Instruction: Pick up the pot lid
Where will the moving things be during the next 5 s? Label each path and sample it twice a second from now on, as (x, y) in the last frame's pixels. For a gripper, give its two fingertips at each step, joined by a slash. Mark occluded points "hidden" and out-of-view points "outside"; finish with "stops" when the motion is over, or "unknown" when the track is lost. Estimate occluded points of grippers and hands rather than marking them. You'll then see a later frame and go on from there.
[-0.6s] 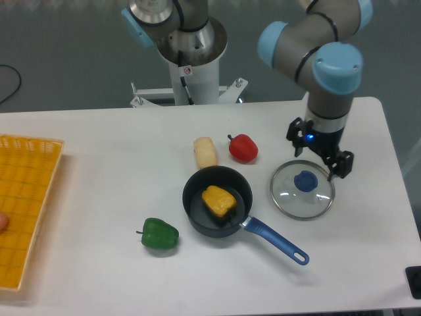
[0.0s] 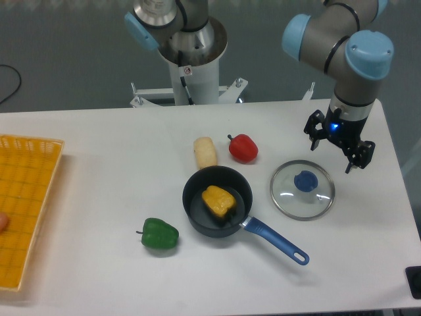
gripper: (348, 170)/(315, 149) (347, 165)/(314, 146) (340, 164)/(306, 150) (337, 182)/(305, 166) (332, 192)/(301, 175) (326, 196)/(296, 179) (323, 194)/(296, 179) (331, 194)/(301, 177) (325, 193)/(295, 176) (322, 192)/(293, 175) (317, 190)/(297, 178)

